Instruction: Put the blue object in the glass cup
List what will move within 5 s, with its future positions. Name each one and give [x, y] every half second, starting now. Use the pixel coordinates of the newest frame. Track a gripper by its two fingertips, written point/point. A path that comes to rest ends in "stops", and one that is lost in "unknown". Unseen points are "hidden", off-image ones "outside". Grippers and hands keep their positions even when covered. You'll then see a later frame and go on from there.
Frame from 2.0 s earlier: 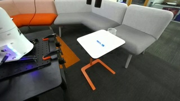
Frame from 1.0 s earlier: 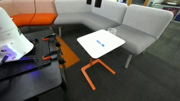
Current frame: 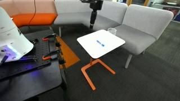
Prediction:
blue marker: [100, 43] [100, 43] [100, 43] [100, 43] [100, 43] [103, 41] [110, 36] [115, 32] [115, 31] [114, 35] [122, 32]
gripper: [92, 29]/[92, 24] [93, 37]/[97, 32] [94, 42]/[99, 37] [97, 44]/[101, 40] [100, 46]/[103, 43] [103, 45]/[104, 44] [114, 41]/[115, 39] [118, 31]/[118, 30] [117, 29]/[118, 28] [116, 33]/[117, 33] [124, 30]/[125, 29]

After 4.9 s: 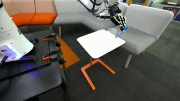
blue marker: [121, 32] [124, 30] [126, 29] [127, 29] [126, 26] [122, 20] [122, 20] [121, 21] [120, 21] [119, 21] [119, 23]
gripper: [123, 30]/[125, 30] [126, 27]/[127, 27] [131, 27]/[132, 27] [130, 27]/[131, 27] [128, 24]/[129, 24] [123, 14]/[125, 14] [122, 13]/[124, 13] [120, 17]/[122, 17] [120, 17]/[121, 17] [119, 18]/[121, 18] [120, 19]/[121, 19]

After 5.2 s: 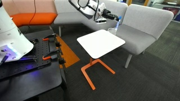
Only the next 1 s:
blue marker: [118, 23] [116, 28] [112, 32]
gripper: [119, 20]/[120, 20] [116, 25]/[117, 25] [114, 27]/[117, 26]

